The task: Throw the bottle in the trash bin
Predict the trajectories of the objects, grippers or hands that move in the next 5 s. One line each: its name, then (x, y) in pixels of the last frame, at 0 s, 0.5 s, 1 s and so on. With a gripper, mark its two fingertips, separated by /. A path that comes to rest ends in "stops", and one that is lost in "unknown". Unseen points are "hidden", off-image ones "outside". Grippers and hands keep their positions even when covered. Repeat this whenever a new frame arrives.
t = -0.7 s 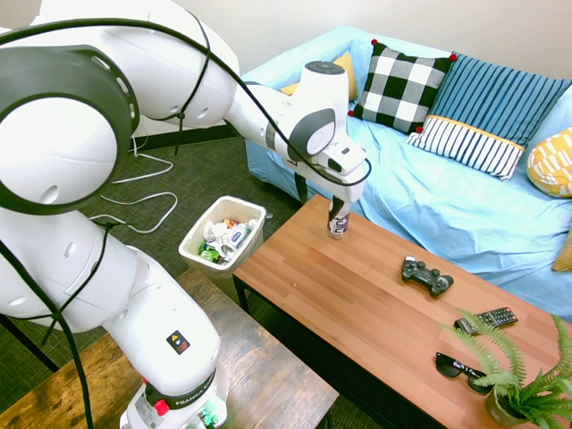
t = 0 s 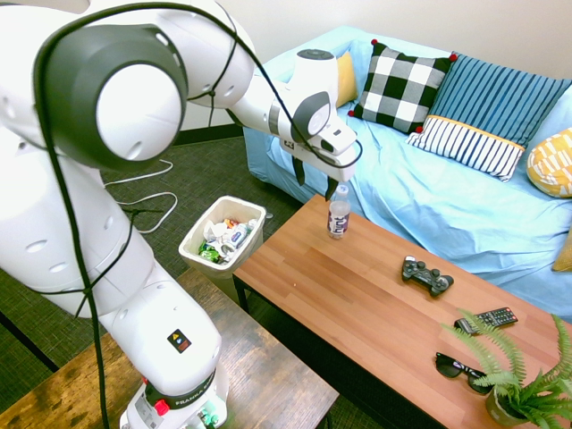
clear plastic bottle with purple label: (339, 214) (339, 214) (339, 214) (339, 214) (339, 214) (340, 214) (319, 201) (270, 183) (238, 192) (227, 196) (224, 198)
gripper: (331, 197)/(308, 183) (349, 189)/(329, 177) (359, 199)/(341, 187) (357, 205)/(339, 193) (354, 206)/(336, 194) (351, 205)/(339, 196) (335, 185)/(328, 181) (253, 165)/(245, 162) (228, 179)/(220, 177) (230, 184)/(221, 182) (237, 186)/(220, 182)

